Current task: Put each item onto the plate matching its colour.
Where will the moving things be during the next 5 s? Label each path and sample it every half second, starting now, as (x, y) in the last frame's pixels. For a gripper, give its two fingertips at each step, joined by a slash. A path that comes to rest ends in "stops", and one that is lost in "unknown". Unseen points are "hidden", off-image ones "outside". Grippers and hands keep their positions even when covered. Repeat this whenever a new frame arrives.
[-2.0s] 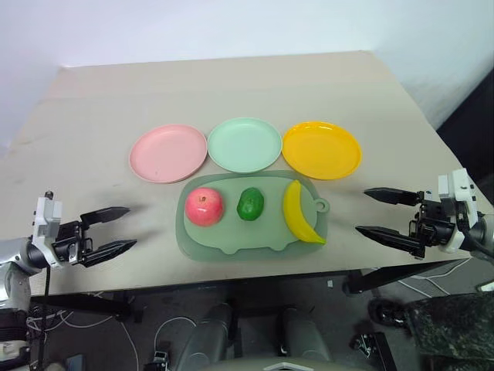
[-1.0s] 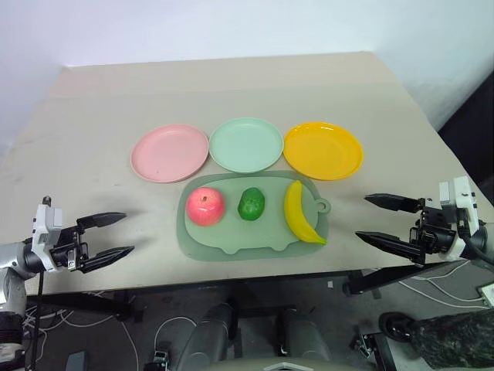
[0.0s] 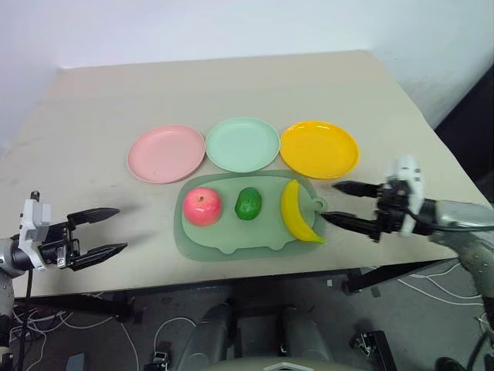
yellow banana: (296, 216) (296, 216) (296, 216) (302, 196) (314, 161) (318, 154) (314, 155) stops
green lime: (248, 204) (248, 204) (248, 204) (248, 204) (248, 204) (248, 204) (244, 204) (243, 204) (241, 206) (239, 195) (232, 159)
left gripper: (120, 210)/(127, 244) (124, 209)/(132, 242) (128, 208)/(137, 241) (129, 207)/(138, 240) (130, 207)/(139, 238) (130, 209)/(140, 241) (130, 208)/(140, 240) (130, 212)/(139, 244) (133, 214)/(143, 246) stops
right gripper: (332, 185)/(320, 214) (313, 191)/(299, 213) (295, 197)/(277, 213) (303, 183)/(287, 201) (317, 148)/(303, 168) (317, 127)/(293, 148) (265, 157)/(244, 176) (250, 176)/(227, 195) (245, 193)/(224, 216) (247, 188)/(234, 208) (244, 158)/(228, 175)

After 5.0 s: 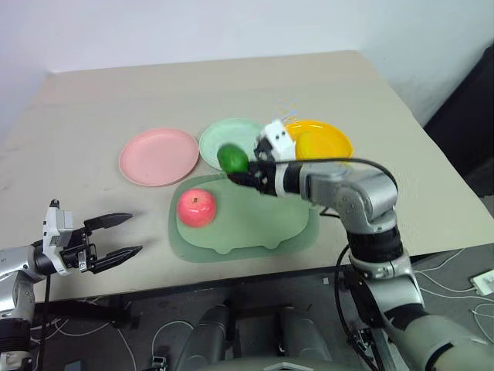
green lime: (232, 159) (236, 148) (226, 151) stops
red apple: (197, 208) (198, 208) (202, 207) (204, 206) (205, 207) (207, 209) (206, 208) (204, 199) (157, 161) (145, 152) (157, 151)
left gripper: (133, 215)/(143, 247) (138, 207)/(147, 240) (148, 197)/(157, 231) (171, 181)/(175, 217) (199, 179)/(198, 213) (211, 188)/(208, 221) (211, 188)/(208, 220) (206, 180)/(205, 209) (151, 145)/(168, 164) (142, 141)/(158, 152) (151, 141)/(169, 151)
right gripper: (244, 158)/(228, 175) (264, 150)/(250, 171) (302, 171)/(293, 200) (325, 190)/(320, 226) (333, 190)/(325, 226) (332, 191)/(323, 227) (331, 192)/(323, 229) (330, 190)/(322, 226) (329, 186)/(321, 223) (328, 185)/(320, 221) (327, 184)/(319, 220)

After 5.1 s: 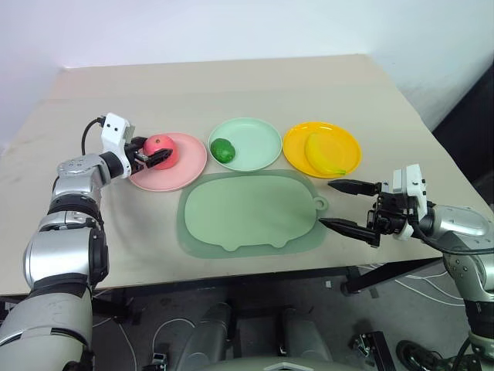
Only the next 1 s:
left gripper: (154, 141)/(172, 151) (152, 137)/(172, 149) (130, 145)/(147, 164)

